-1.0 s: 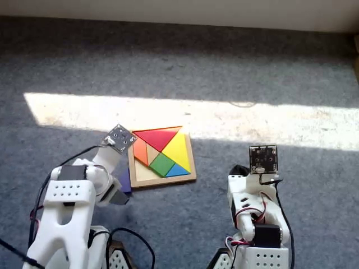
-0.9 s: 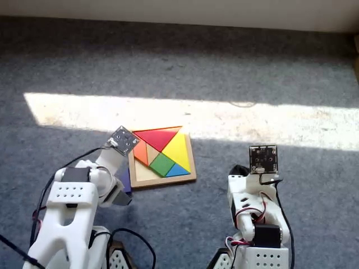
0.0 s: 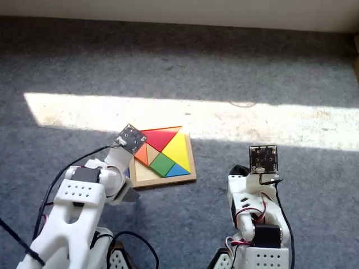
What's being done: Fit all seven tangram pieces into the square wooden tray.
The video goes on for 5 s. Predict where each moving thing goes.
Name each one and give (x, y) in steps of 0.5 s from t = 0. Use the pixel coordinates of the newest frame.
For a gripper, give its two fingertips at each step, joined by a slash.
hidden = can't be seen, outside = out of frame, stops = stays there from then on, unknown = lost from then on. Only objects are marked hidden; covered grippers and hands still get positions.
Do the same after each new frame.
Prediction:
purple triangle tangram piece: (122, 183) hidden hidden hidden (140, 176) (143, 181) (142, 181) (143, 180) (145, 178) (146, 176) (147, 175)
left gripper: (139, 196)/(122, 183) (135, 196)/(120, 181) (128, 193)/(118, 177) (126, 192)/(123, 171) (137, 189)/(137, 168) (139, 181)/(137, 167) (129, 183)/(125, 173) (130, 191)/(124, 183) (134, 179)/(128, 174) (135, 170)/(129, 166) (137, 167)/(131, 163)

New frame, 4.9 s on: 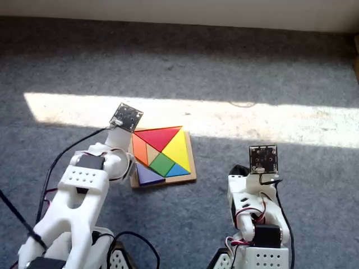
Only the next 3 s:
left gripper: (136, 165)/(130, 161) (144, 174)/(137, 170) (146, 175)/(139, 171) (135, 171)/(128, 168) (122, 173)/(115, 170) (112, 174)/(104, 172) (108, 176)/(100, 174)
right gripper: (242, 168)/(236, 168) (242, 168)/(236, 168) (242, 168)/(236, 168) (242, 168)/(236, 168) (244, 169)/(237, 169) (247, 179)/(240, 179) (247, 191)/(240, 189)

